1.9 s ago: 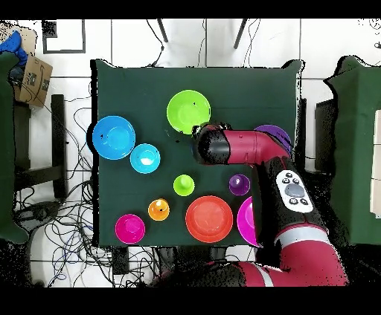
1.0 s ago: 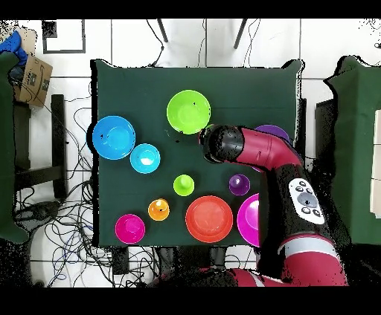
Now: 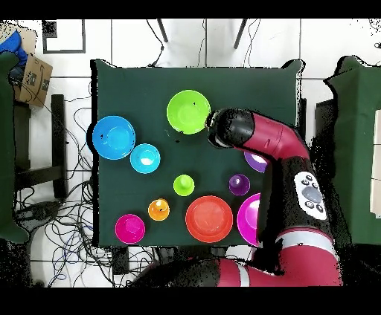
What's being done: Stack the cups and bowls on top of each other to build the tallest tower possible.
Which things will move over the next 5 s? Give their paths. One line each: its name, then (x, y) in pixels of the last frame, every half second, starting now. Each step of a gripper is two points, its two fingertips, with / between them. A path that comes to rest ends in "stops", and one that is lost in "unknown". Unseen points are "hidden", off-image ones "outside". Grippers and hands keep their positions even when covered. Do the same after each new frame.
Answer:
gripper: (218, 121)/(229, 126) (220, 107)/(231, 113) (218, 95)/(229, 100) (212, 83)/(223, 89) (210, 79)/(221, 85) (207, 79)/(219, 84) (201, 82)/(212, 87) (197, 89)/(208, 94) (200, 99)/(211, 103) (209, 107)/(220, 111) (210, 108)/(221, 111)

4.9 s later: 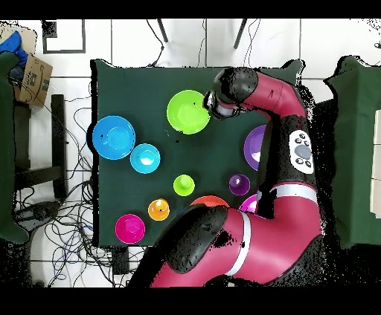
large green bowl: (189, 112) (189, 112) (188, 112) (190, 112) (196, 112) (202, 111) stops
gripper: (211, 108)/(222, 111) (206, 108)/(216, 111) (199, 107)/(209, 111) (195, 107)/(206, 110) (201, 105)/(212, 108) (209, 108)/(219, 112) (206, 106)/(217, 110) (206, 101)/(217, 105) (208, 96)/(220, 99) stops

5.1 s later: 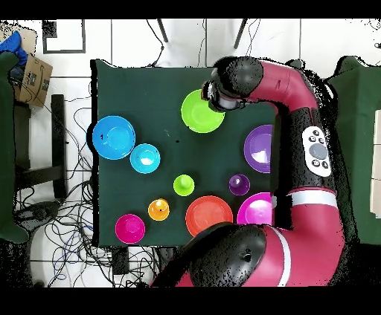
gripper: (211, 96)/(223, 99) (220, 95)/(232, 98) (229, 90)/(241, 94) (229, 92)/(240, 95) (226, 96)/(237, 99) (225, 96)/(236, 99) (219, 95)/(231, 98) (207, 94)/(218, 97) (203, 95)/(214, 98) (209, 99)/(220, 102) (212, 100)/(223, 102)

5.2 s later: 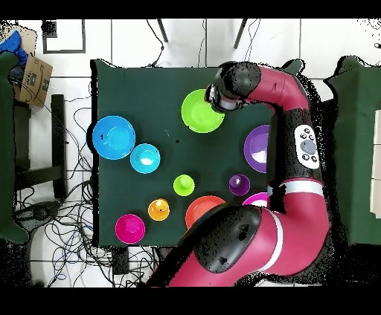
gripper: (212, 100)/(223, 103) (206, 103)/(217, 105) (200, 102)/(212, 104) (201, 100)/(213, 101) (208, 101)/(220, 102) (211, 102)/(223, 102) (212, 104)/(224, 104) (213, 105)/(224, 105) (214, 106)/(225, 106) (219, 105)/(230, 105) (219, 106)/(230, 106)

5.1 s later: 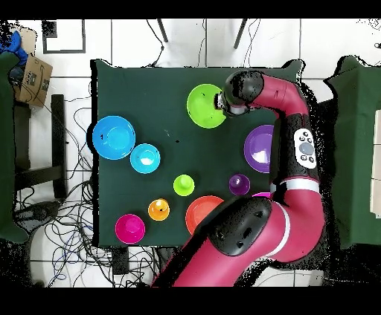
large green bowl: (208, 106) (204, 105) (200, 105) (196, 105) (197, 106) (203, 107) (212, 106) hidden hidden (224, 96) (229, 99)
gripper: (220, 106)/(227, 106) (220, 98)/(220, 98) (217, 98)/(217, 98) (214, 103)/(214, 103) (218, 104)/(218, 104) (226, 103)/(226, 103) (236, 99)/(236, 99) (242, 91)/(242, 91) (238, 87)/(238, 87) (237, 89)/(237, 89) (244, 97)/(244, 97)

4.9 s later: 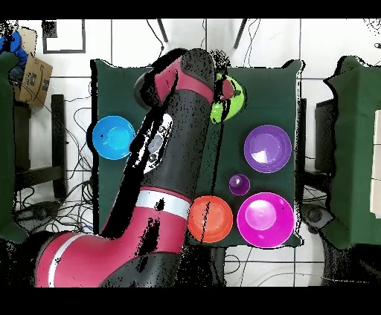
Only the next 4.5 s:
large green bowl: (227, 98) (237, 105) (245, 107) (245, 106) (241, 106) (236, 104) (233, 106) (230, 104) (224, 101) (218, 99)
gripper: (239, 92)/(239, 92) (249, 100)/(249, 100) (257, 101)/(257, 101) (254, 103)/(254, 103) (247, 101)/(247, 101) (241, 100)/(241, 100) (237, 101)/(237, 101) (233, 100)/(233, 100) (225, 95)/(225, 95) (217, 93)/(217, 93)

